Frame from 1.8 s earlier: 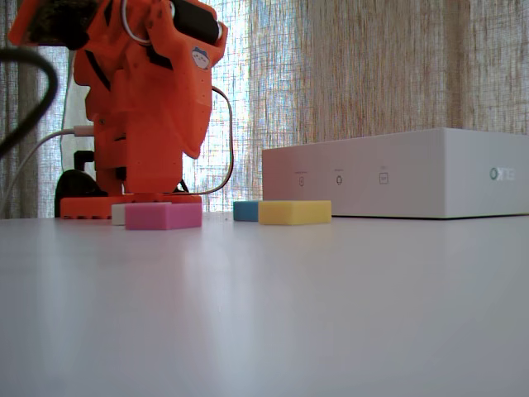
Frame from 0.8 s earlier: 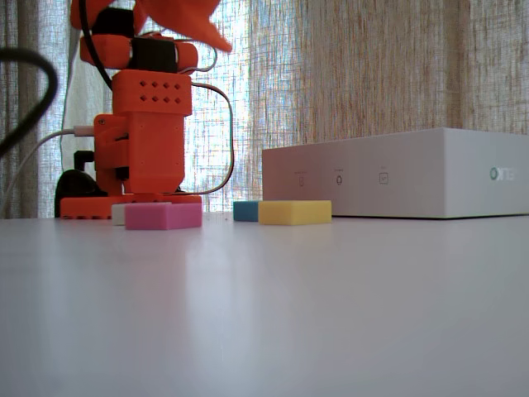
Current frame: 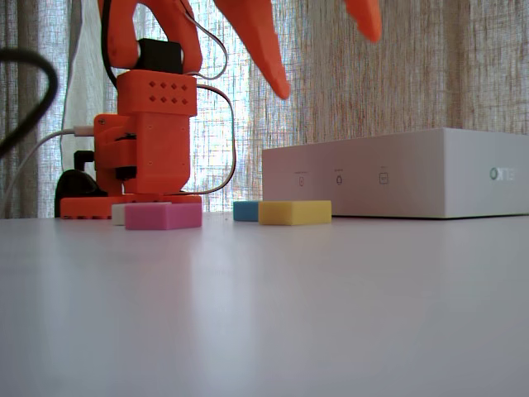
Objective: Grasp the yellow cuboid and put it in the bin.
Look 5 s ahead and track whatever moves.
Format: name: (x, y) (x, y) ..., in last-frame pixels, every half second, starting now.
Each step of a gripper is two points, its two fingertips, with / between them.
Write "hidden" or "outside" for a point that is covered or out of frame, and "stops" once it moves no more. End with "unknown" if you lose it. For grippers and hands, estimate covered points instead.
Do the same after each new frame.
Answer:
yellow cuboid: (295, 213) (295, 213) (295, 213) (285, 213) hidden hidden (409, 86) hidden hidden hidden hidden
orange robot gripper: (285, 98)/(376, 41) (264, 178)/(350, 149) (262, 215)/(349, 199) (266, 216)/(312, 215) outside outside (392, 100)/(424, 78) outside outside outside outside

